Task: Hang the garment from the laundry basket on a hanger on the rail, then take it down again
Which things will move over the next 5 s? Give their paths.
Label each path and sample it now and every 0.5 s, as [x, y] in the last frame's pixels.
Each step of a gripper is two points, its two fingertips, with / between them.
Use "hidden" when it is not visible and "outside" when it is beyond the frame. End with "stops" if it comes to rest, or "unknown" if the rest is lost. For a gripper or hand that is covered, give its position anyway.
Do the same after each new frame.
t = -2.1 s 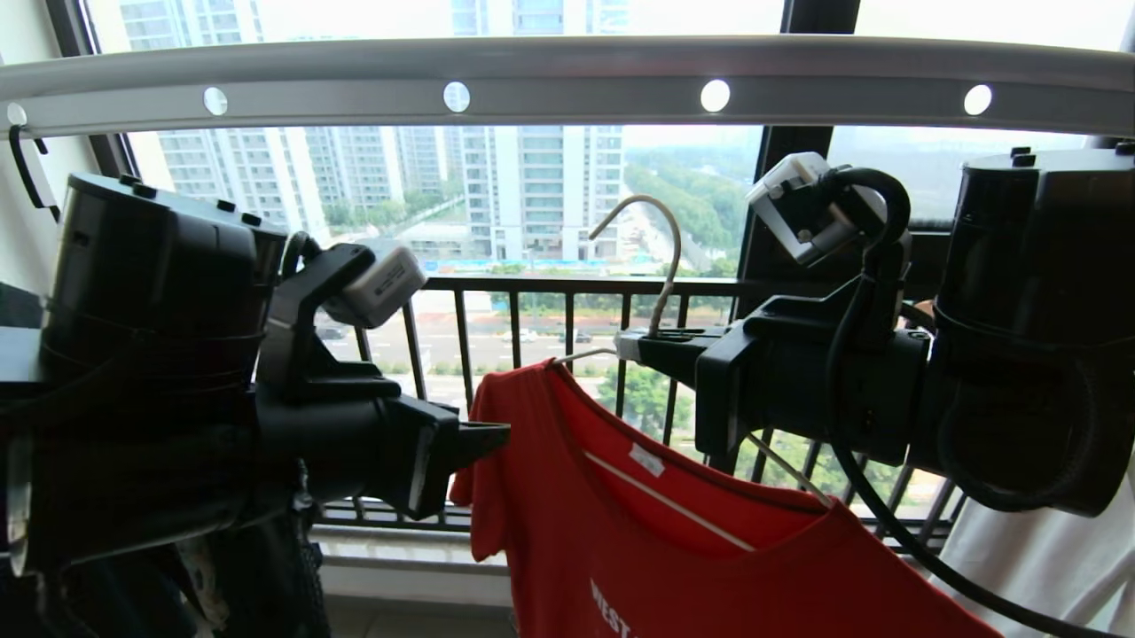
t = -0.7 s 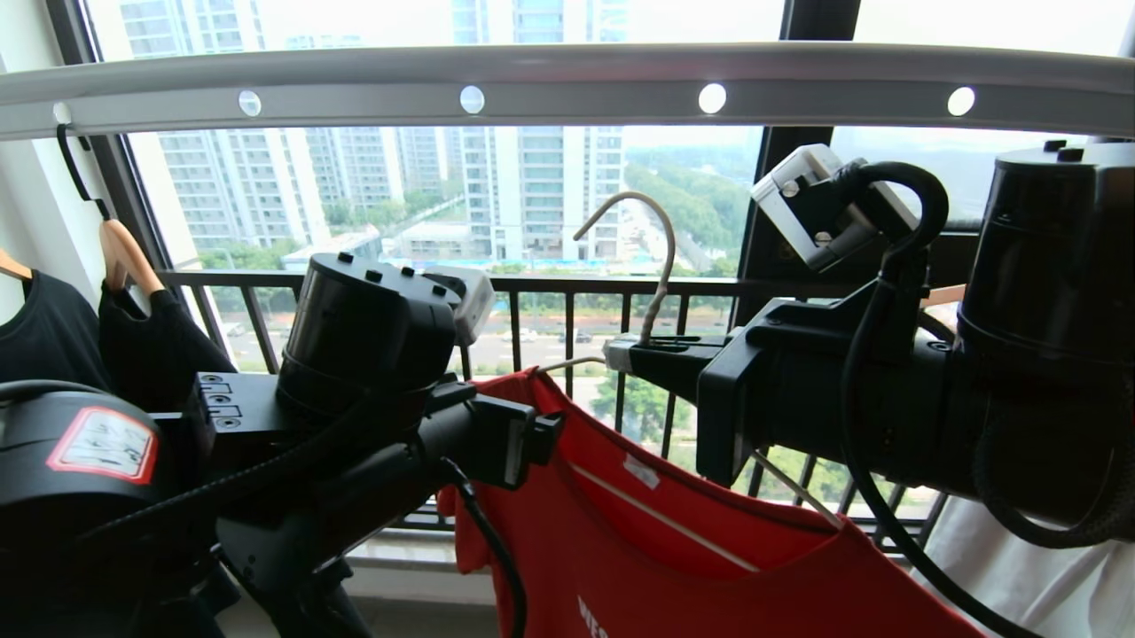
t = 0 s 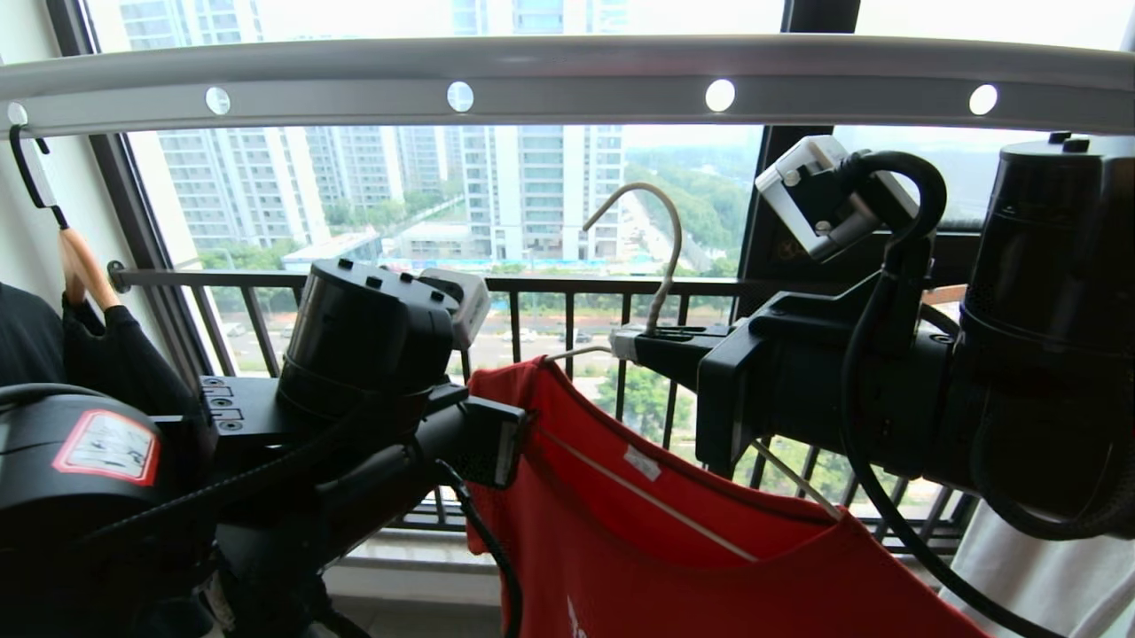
red t-shirt: [683, 542] [678, 539] [660, 532] [641, 524] [623, 517] [614, 512] [604, 508] [590, 503] [565, 502] [558, 509] [568, 520]
white wire hanger: [660, 404] [656, 401] [646, 393] [634, 386] [624, 379] [620, 376] [616, 374] [607, 372] [591, 366] [583, 352] [578, 334]
robot's left gripper: [462, 390]/[537, 409] [486, 395]/[489, 396] [436, 357]/[440, 358] [439, 340]/[442, 341] [446, 330]/[448, 329] [433, 318]/[435, 317] [432, 296]/[434, 295] [431, 287]/[432, 286] [434, 290]/[435, 289] [462, 327]/[464, 326] [497, 358]/[499, 358]
robot's right gripper: [621, 333]/[625, 331] [622, 330]/[626, 328] [628, 327]/[631, 325] [630, 328]/[633, 326] [629, 329]/[633, 328] [630, 330]/[633, 328] [630, 335]/[633, 334] [628, 349]/[631, 346] [621, 370]/[624, 368] [613, 381]/[615, 379] [598, 333]/[601, 331]

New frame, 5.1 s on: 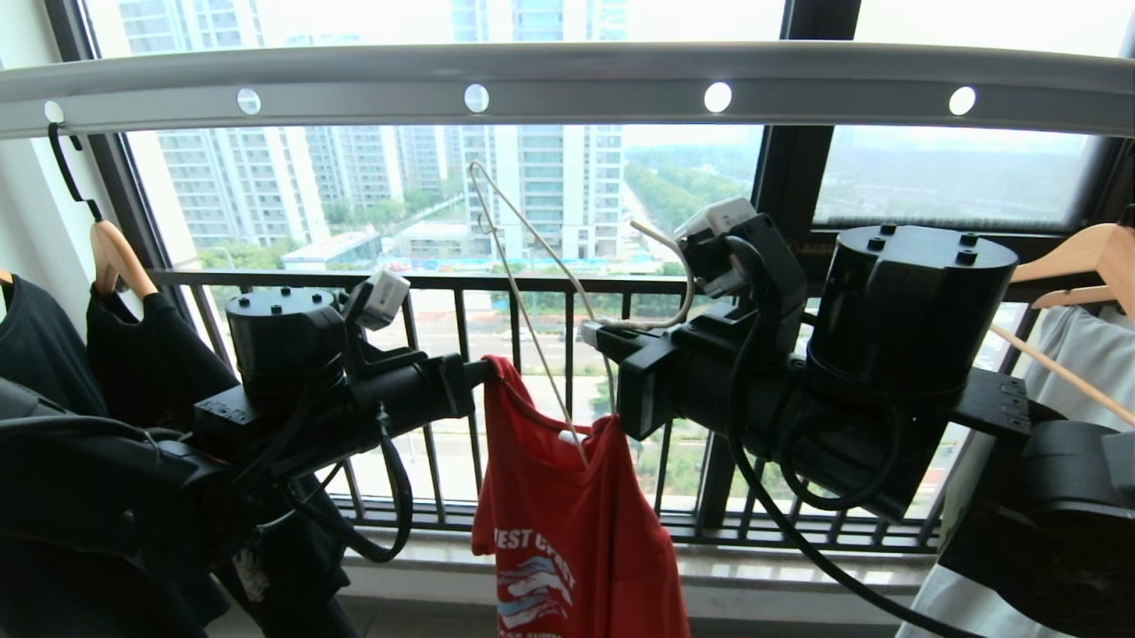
red t-shirt: [571, 523] [545, 532] [530, 542] [535, 552] [539, 563] [542, 571] [538, 577] [557, 582] [559, 594] [560, 604] hidden
white wire hanger: [576, 330] [571, 342] [573, 337] [582, 328] [592, 319] [600, 312] [601, 310] [601, 310] [600, 312] [600, 316] [600, 325]
robot's left gripper: [502, 360]/[504, 359] [519, 376]/[521, 376] [527, 416]/[530, 417] [516, 440]/[519, 441] [524, 460]/[526, 460] [529, 474]/[532, 475] [533, 487]/[535, 488] [521, 485]/[555, 500] [509, 496]/[558, 520] [495, 499]/[552, 524] [489, 485]/[536, 505]
robot's right gripper: [592, 324]/[594, 322] [580, 326]/[583, 324] [586, 321]/[589, 320] [596, 312]/[599, 311] [605, 298]/[608, 297] stops

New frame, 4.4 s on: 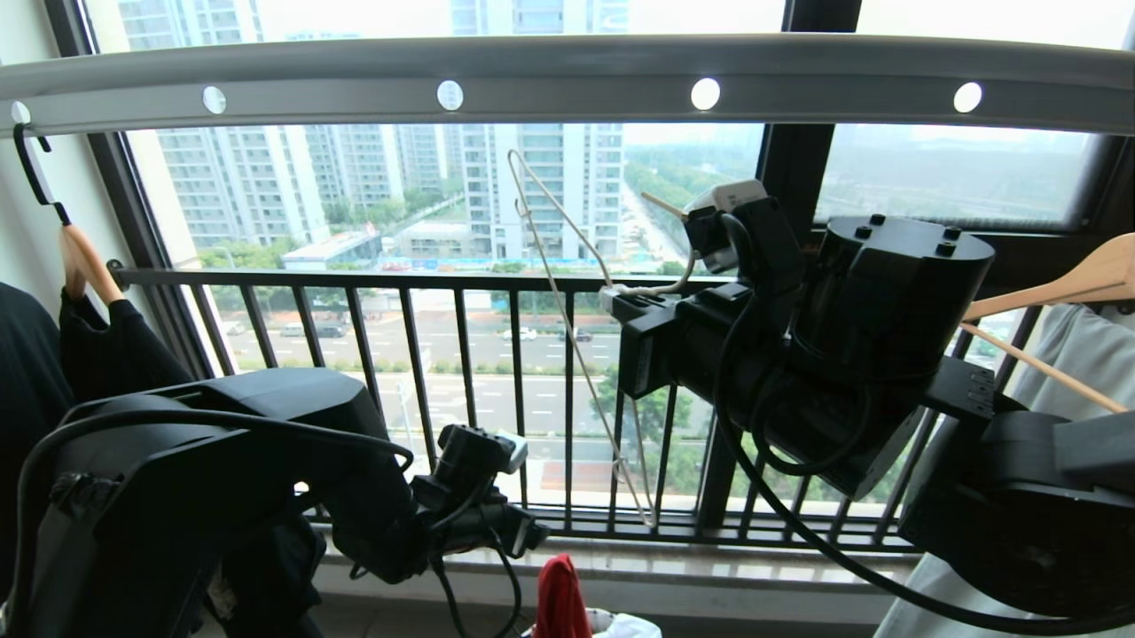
white wire hanger: [599, 314] [600, 323] [601, 332] [604, 339] [644, 325] [694, 291] [720, 262] [722, 250] [722, 248] [725, 248] [731, 247]
robot's left gripper: [497, 501]/[552, 526] [489, 487]/[545, 510] [504, 484]/[509, 486] [485, 453]/[487, 454] [463, 423]/[466, 425] [414, 372]/[418, 374] [384, 350]/[387, 352] [365, 340]/[368, 342] [358, 335]/[361, 337] [352, 330]/[355, 332] [348, 324]/[351, 326]
robot's right gripper: [611, 291]/[614, 290] [613, 289]/[616, 288] [607, 305]/[610, 304] [614, 313]/[617, 311] [647, 279]/[650, 278] [698, 246]/[701, 245] [724, 203]/[727, 202] [711, 197]/[714, 196] [713, 188]/[716, 187] [716, 198]/[719, 197] [722, 197]/[725, 196]

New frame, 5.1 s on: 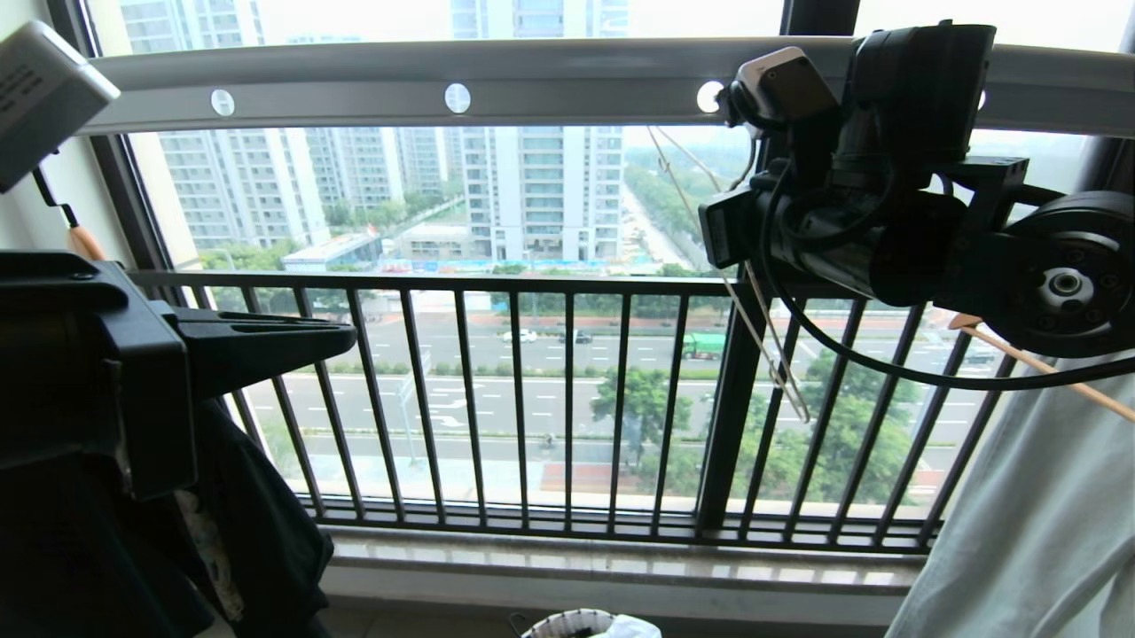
white wire hanger: [732, 246] [737, 245] [747, 248] [755, 247] [753, 245] [748, 239] [742, 240] [742, 287] [725, 310] [708, 299] [740, 319]
robot's left gripper: [347, 324]/[350, 326] [344, 324]/[347, 326] [339, 323]/[343, 325] [337, 321]/[340, 323] [335, 320]/[339, 322] [337, 322]/[340, 324] [338, 325]/[342, 327] [337, 324]/[340, 326] [338, 325]/[342, 328] [352, 336]/[356, 339] [316, 342]/[320, 345]
robot's right gripper: [722, 197]/[725, 196] [723, 192]/[726, 191] [727, 195]/[730, 193] [733, 188]/[736, 186] [728, 200]/[730, 198] [721, 185]/[724, 183] [713, 194]/[716, 192] [699, 206]/[729, 182] [689, 231]/[754, 178] [758, 273]/[854, 187] [1007, 292]/[1052, 261]

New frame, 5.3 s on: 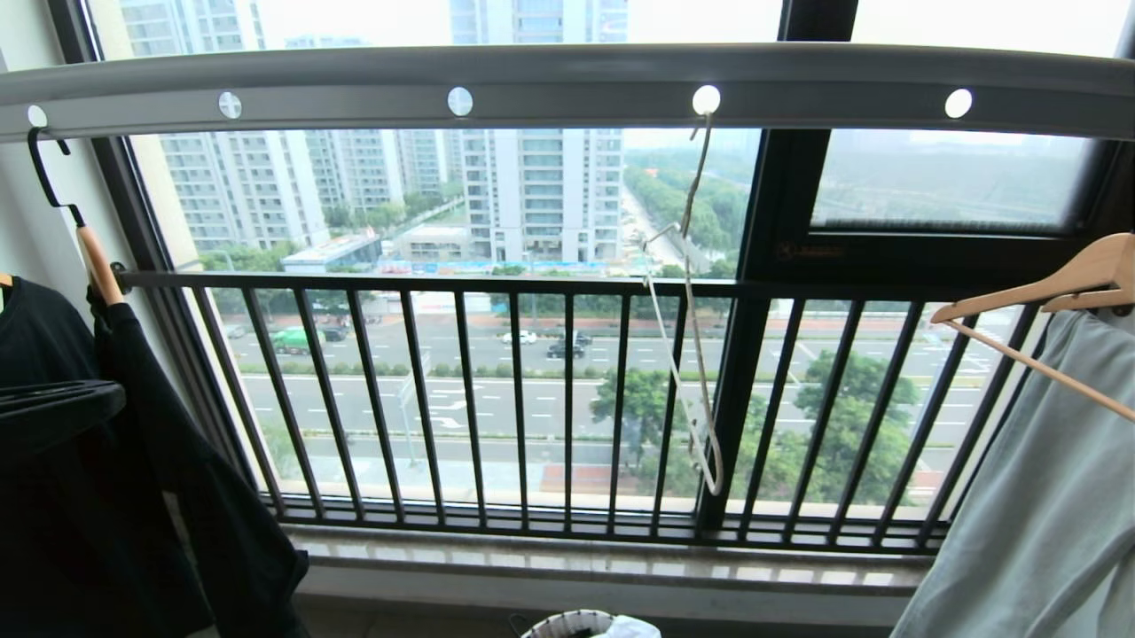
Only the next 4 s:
white wire hanger: [690, 312] [699, 318] [708, 315] [718, 312] [722, 312] [712, 312] [694, 314] [681, 312] [674, 306]
robot's left gripper: [129, 381]/[133, 383] outside outside outside outside outside stops

